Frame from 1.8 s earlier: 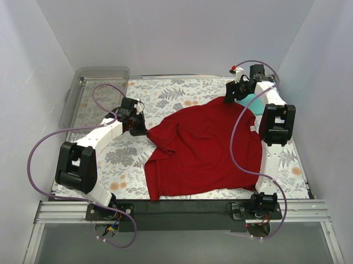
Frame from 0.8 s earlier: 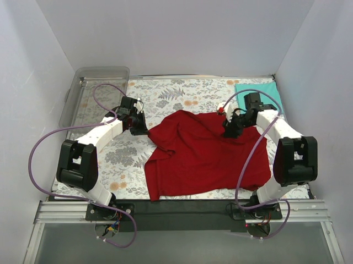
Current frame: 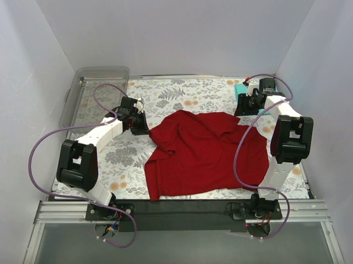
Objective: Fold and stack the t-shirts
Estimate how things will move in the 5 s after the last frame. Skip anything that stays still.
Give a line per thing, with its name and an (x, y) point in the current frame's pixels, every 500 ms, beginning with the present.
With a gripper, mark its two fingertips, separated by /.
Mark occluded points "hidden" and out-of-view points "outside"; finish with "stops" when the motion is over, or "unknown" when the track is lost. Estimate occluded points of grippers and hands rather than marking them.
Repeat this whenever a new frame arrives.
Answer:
red t-shirt: (205, 155) (205, 155) (205, 155) (205, 154) (206, 145) (211, 115) (216, 86) (216, 97) (196, 131) (191, 135) (197, 129)
robot's left gripper: (150, 133)/(150, 133) (151, 135)/(151, 135) (151, 135)/(151, 135) (150, 135)/(150, 135) (146, 96)/(146, 96) (130, 69)/(130, 69) (83, 36)/(83, 36) (83, 41)/(83, 41) (133, 81)/(133, 81) (139, 84)/(139, 84) (139, 86)/(139, 86)
robot's right gripper: (235, 114)/(241, 114) (235, 117)/(241, 118) (235, 118)/(239, 118) (236, 118)/(236, 118) (241, 88)/(241, 88) (266, 48)/(266, 48) outside outside (263, 59)/(263, 59) (252, 74)/(252, 74) (253, 59)/(253, 59)

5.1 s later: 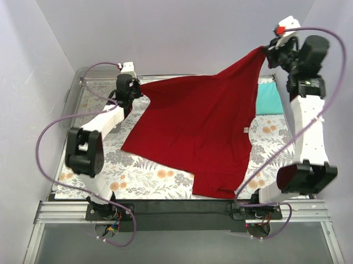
red t-shirt: (199, 128) (224, 92) (213, 121) (194, 139) (190, 134) (191, 129) (191, 129) (191, 130) (190, 132) (190, 134) (190, 136)
robot's left gripper: (137, 86)/(137, 86) (95, 49)/(95, 49) (121, 60)/(121, 60) (145, 92)/(145, 92) (143, 84)/(143, 84) (143, 82)/(143, 82) (144, 80)/(144, 80) (144, 82)/(144, 82) (143, 91)/(143, 91) (141, 90)/(141, 90) (139, 94)/(139, 94)
robot's right gripper: (263, 46)/(263, 46) (343, 22)/(343, 22) (308, 26)/(308, 26) (247, 90)/(247, 90) (249, 69)/(249, 69) (247, 70)/(247, 70) (248, 73)/(248, 73) (245, 81)/(245, 81) (243, 86)/(243, 86) (243, 94)/(243, 94) (244, 98)/(244, 98)

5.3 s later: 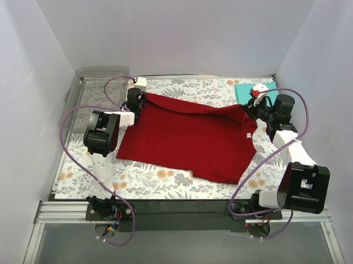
robot's left gripper: (139, 97)/(139, 97) (139, 100)/(139, 100) (139, 100)/(139, 100) (138, 102)/(138, 102) (134, 94)/(145, 96) (137, 89)/(148, 90) (134, 88)/(146, 89) (133, 93)/(145, 94) (135, 97)/(146, 99) stops
robot's right gripper: (242, 105)/(242, 105) (243, 110)/(243, 110) (243, 112)/(243, 112) (244, 113)/(244, 113) (242, 114)/(242, 114) (242, 116)/(242, 116) (242, 117)/(242, 117) (241, 120)/(241, 120) (239, 122)/(239, 122) (238, 124)/(238, 124) (236, 132)/(239, 126)

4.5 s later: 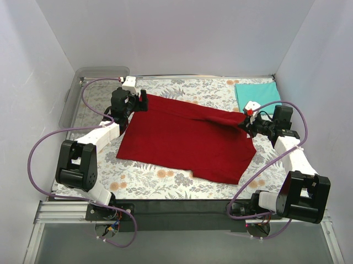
robot's left gripper: (135, 98)/(147, 99) (135, 98)/(147, 99) (133, 96)/(146, 97) (128, 109)/(141, 110) (126, 116)/(139, 117) (126, 117)/(139, 118) (126, 117)/(139, 118) (126, 118)/(139, 119) (129, 129)/(142, 127) (130, 154)/(140, 146) (121, 163)/(128, 156)
robot's right gripper: (238, 124)/(238, 124) (235, 134)/(239, 127) (231, 132)/(238, 125) (223, 122)/(229, 121) (219, 124)/(223, 123) (221, 124)/(221, 124) (209, 130)/(210, 130) (207, 141)/(209, 136) (210, 143)/(211, 131) (217, 161)/(216, 151) (220, 171)/(219, 161)

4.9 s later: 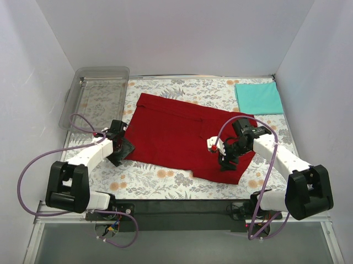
red t-shirt: (189, 138) (189, 138) (189, 138) (190, 138) (190, 136) (190, 132) stops
robot's left gripper: (122, 162)/(130, 154) (120, 159)/(124, 154) (124, 152)/(124, 152) (125, 150)/(125, 150) (126, 149)/(126, 149) (130, 141)/(130, 141) (134, 138)/(134, 138) stops
robot's right gripper: (219, 170)/(218, 160) (221, 171)/(219, 161) (225, 174)/(222, 164) (230, 183)/(227, 176) (224, 171)/(224, 171) (228, 146)/(228, 146) (228, 138)/(231, 136) (224, 153)/(225, 146) (225, 164)/(226, 157) (226, 161)/(227, 158) (224, 151)/(225, 150)

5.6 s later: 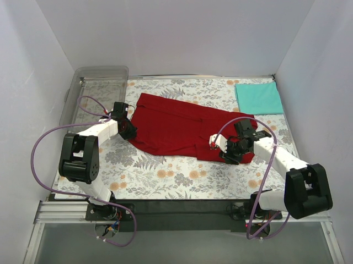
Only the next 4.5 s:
robot's left gripper: (135, 136)/(135, 136) (135, 136)/(135, 136) (135, 136)/(135, 136) (135, 136)/(135, 136) (135, 136)/(135, 136) (135, 136)/(135, 136) (134, 116)/(134, 116) (133, 112)/(133, 112) (134, 109)/(134, 109) (135, 108)/(135, 108)
robot's right gripper: (226, 162)/(226, 158) (227, 164)/(227, 161) (228, 161)/(228, 159) (229, 165)/(230, 158) (230, 161)/(230, 160) (229, 150)/(229, 150) (235, 133)/(235, 133) (245, 126)/(245, 126) stops

